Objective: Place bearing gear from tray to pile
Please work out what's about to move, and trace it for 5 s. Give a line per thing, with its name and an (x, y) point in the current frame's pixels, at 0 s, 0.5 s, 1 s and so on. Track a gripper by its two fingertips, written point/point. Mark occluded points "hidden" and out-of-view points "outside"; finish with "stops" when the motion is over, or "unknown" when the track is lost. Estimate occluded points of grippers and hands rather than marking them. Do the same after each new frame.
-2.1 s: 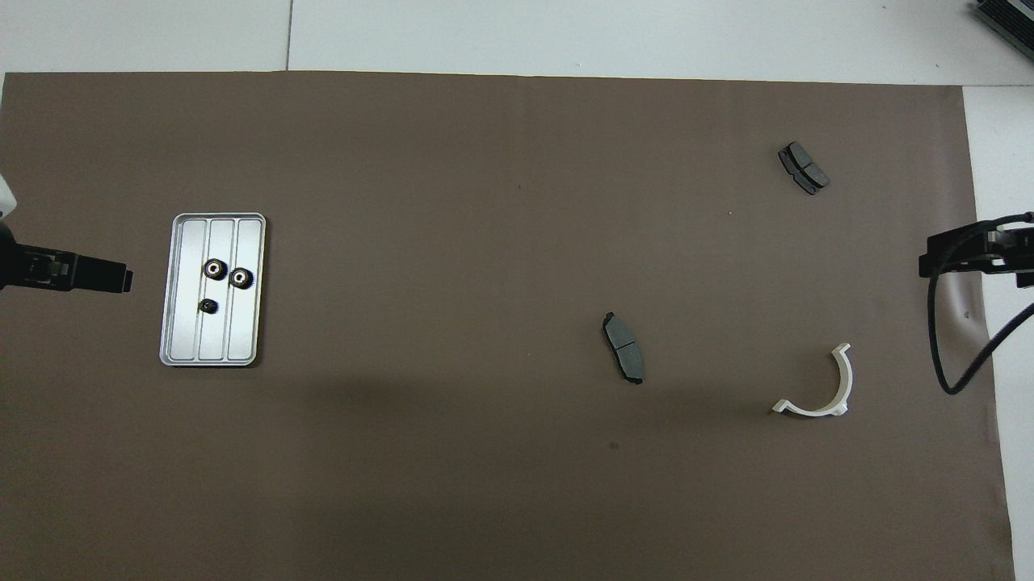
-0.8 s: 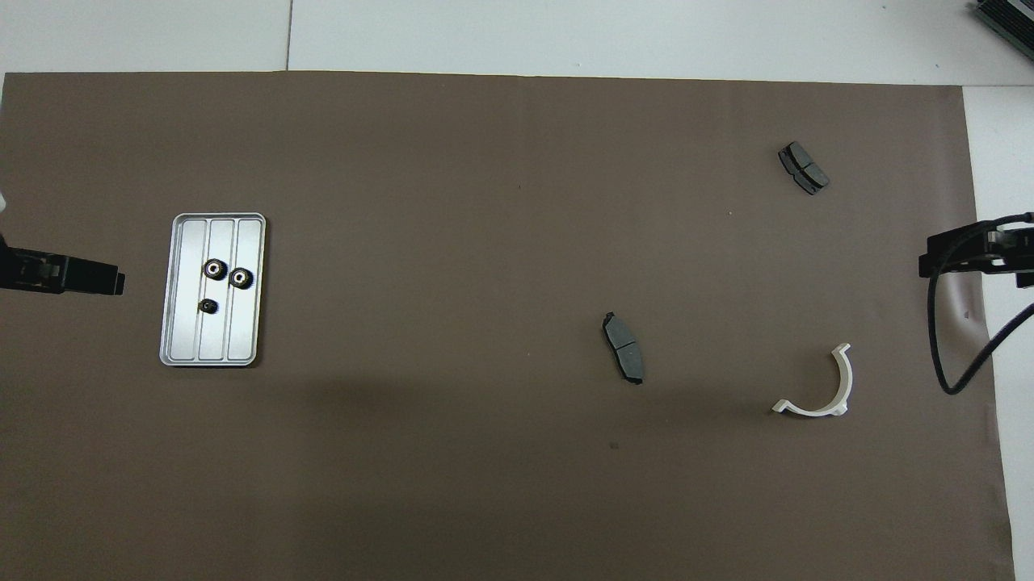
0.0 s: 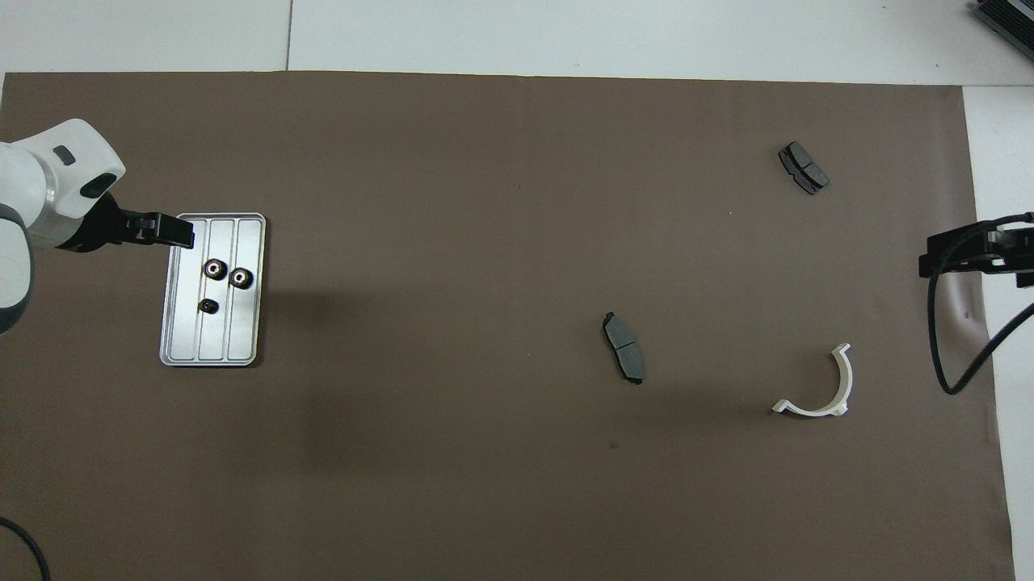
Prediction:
black bearing gear: (215, 268) (215, 268) (215, 268) (215, 268) (215, 268) (215, 268) (215, 268) (215, 268) (264, 248) (354, 247) hidden
robot's left gripper: (182, 236)/(114, 233) (216, 234)/(155, 231) (229, 247)/(178, 246) (232, 260)/(190, 260) (225, 258)/(191, 259) (215, 259)/(183, 262) (215, 258)/(190, 261) (213, 258)/(193, 260) (258, 226)/(237, 230) (419, 252)/(398, 260) (491, 282)/(470, 290)

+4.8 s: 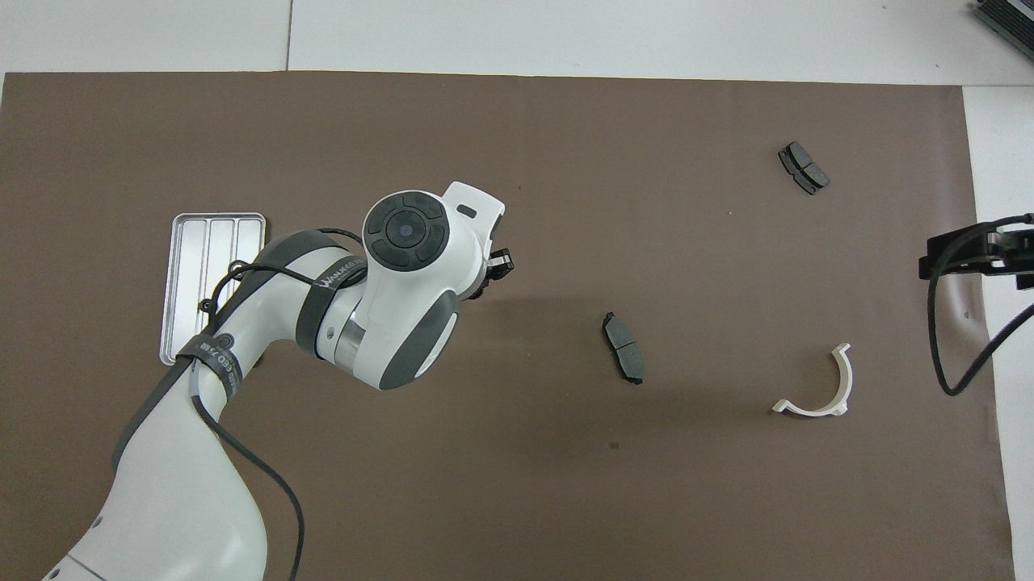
black bearing gear: (239, 270) (239, 270) hidden (239, 270) (239, 270) (239, 270) (239, 270) (239, 270) (239, 270) (243, 240) (309, 239)
robot's left gripper: (481, 276)/(460, 283) (504, 273)/(468, 285) (456, 243)/(417, 258) (296, 219)/(256, 226) (247, 244)/(208, 246) (247, 265)/(210, 268) (243, 267)/(210, 270) (248, 267)/(218, 270) (243, 267)/(223, 269) (247, 234)/(225, 237) (384, 248)/(364, 255)
robot's right gripper: (1020, 277)/(928, 268) (1019, 266)/(927, 257) (913, 249)/(835, 247) (691, 243)/(625, 242) (548, 272)/(487, 270) (513, 276)/(457, 277) (507, 291)/(459, 293) (503, 303)/(460, 306) (495, 303)/(468, 305) (498, 293)/(477, 294) (646, 222)/(623, 223)

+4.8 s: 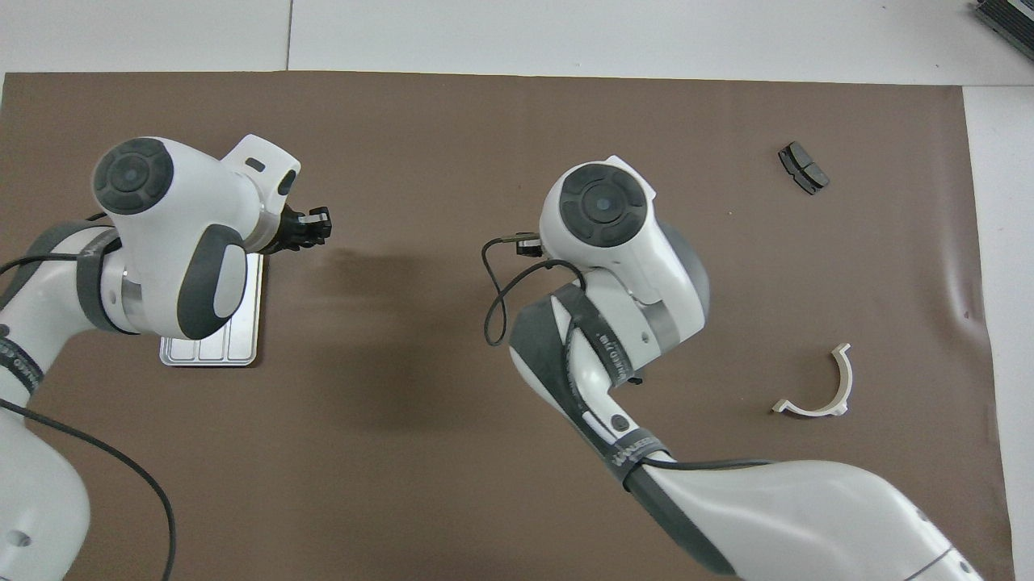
black bearing gear: (309, 239) hidden hidden (496, 307) (496, 307) (496, 307) (496, 307) (496, 307) hidden hidden hidden
robot's left gripper: (324, 234)/(303, 240) (473, 288)/(452, 293) (507, 300)/(484, 304) (507, 286)/(451, 298) (334, 238)/(273, 251) (237, 263)/(177, 266) (222, 284)/(173, 285) (225, 294)/(183, 296) (213, 294)/(178, 296) (214, 292)/(184, 294) (209, 292)/(191, 293)
robot's right gripper: (583, 245)/(560, 245) (744, 201)/(722, 203) (768, 206)/(748, 206) (768, 224)/(748, 224) (768, 249)/(747, 249) (785, 228)/(728, 228) (657, 227)/(595, 226) (527, 288)/(469, 289) (521, 304)/(466, 308) (520, 309)/(475, 312) (516, 313)/(474, 316)

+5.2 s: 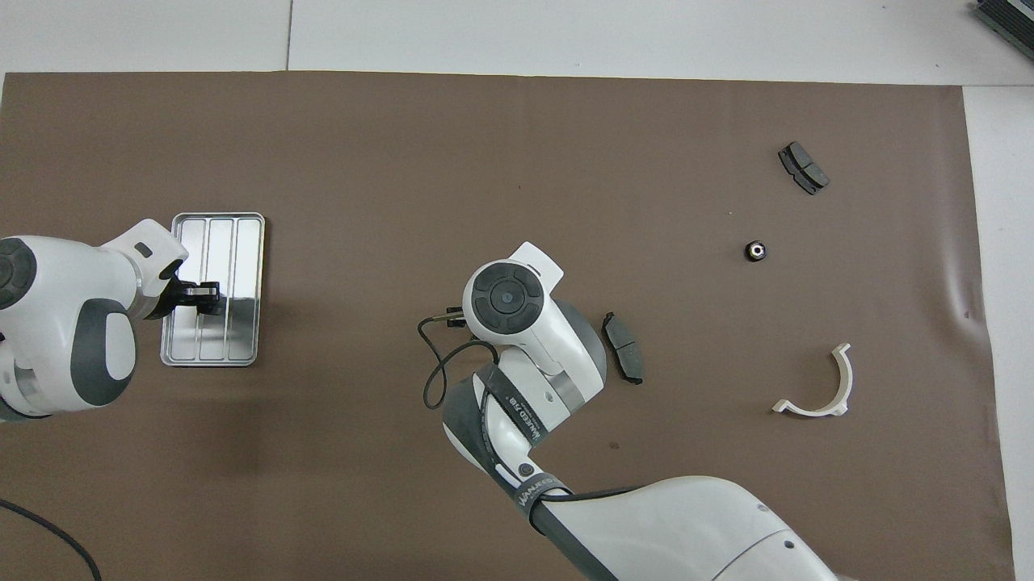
small black bearing gear: (208, 305) (208, 305) (215, 281) (349, 289) hidden (507, 292) (507, 292) (507, 292) (507, 292) (507, 292) hidden
robot's left gripper: (207, 292)/(193, 292) (207, 291)/(194, 292) (217, 265)/(204, 266) (329, 254)/(316, 257) (474, 285)/(461, 288) (522, 271)/(492, 278) (433, 202)/(375, 226) (181, 189)/(107, 209) (136, 225)/(53, 243) (135, 243)/(51, 261) (129, 262)/(41, 277)
robot's right gripper: (514, 313)/(476, 316) (502, 313)/(484, 315) (522, 303)/(504, 304) (679, 278)/(660, 280) (741, 300)/(724, 302) (734, 292)/(717, 294) (723, 290)/(706, 291) (726, 285)/(691, 288) (674, 256)/(615, 256) (573, 273)/(514, 270) (528, 293)/(475, 295)

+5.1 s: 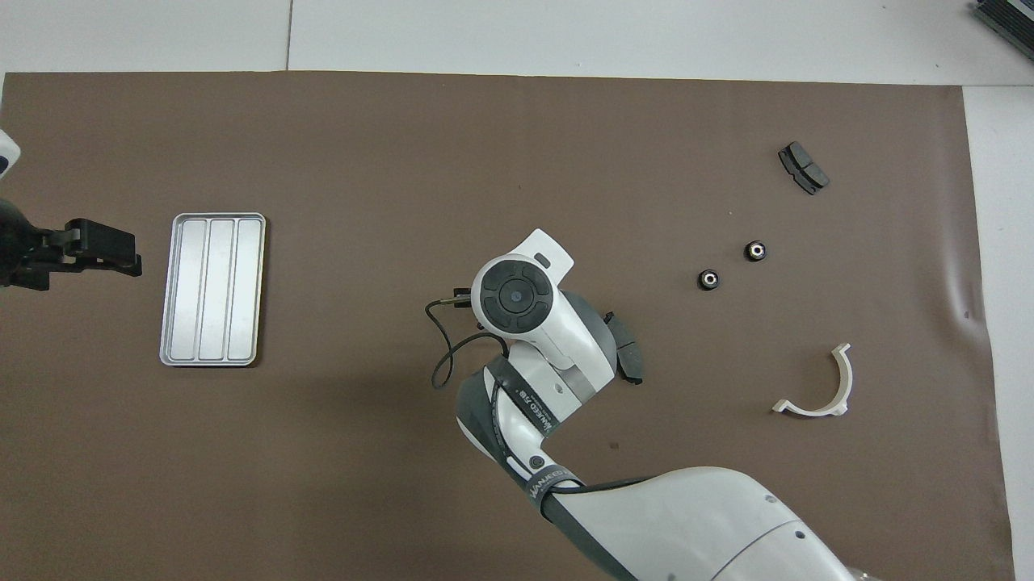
robot's right gripper: (527, 293)/(479, 295) (517, 293)/(490, 295) (519, 291)/(493, 292) (519, 290)/(494, 291) (514, 290)/(500, 290) (539, 262)/(525, 261) (667, 203)/(653, 203) (722, 195)/(708, 195) (726, 201)/(695, 199) (772, 190)/(711, 186) (849, 204)/(778, 202)

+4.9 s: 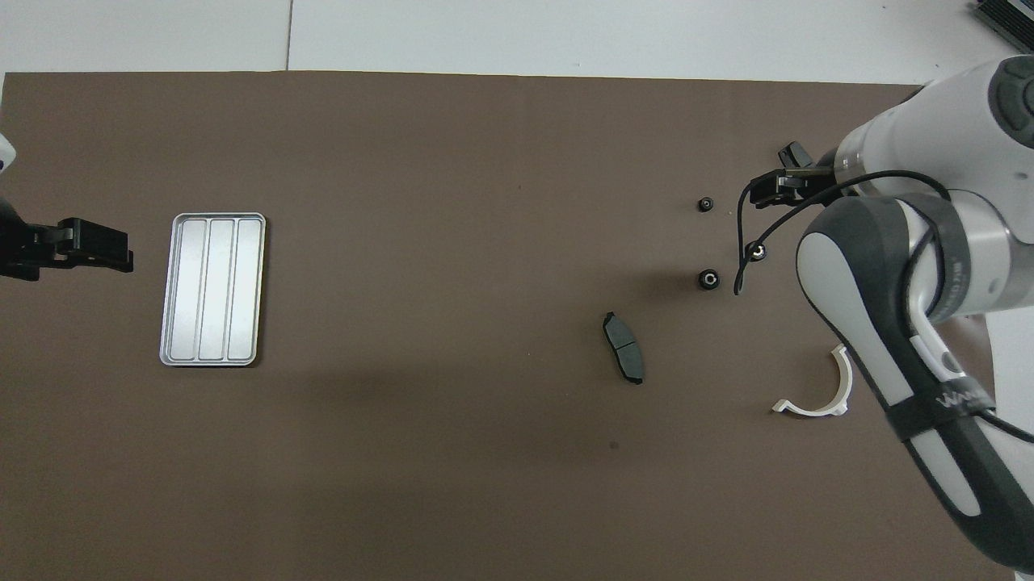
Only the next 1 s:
robot's right gripper: (829, 201)/(760, 198) (926, 233)/(847, 230) (990, 261)/(902, 255)

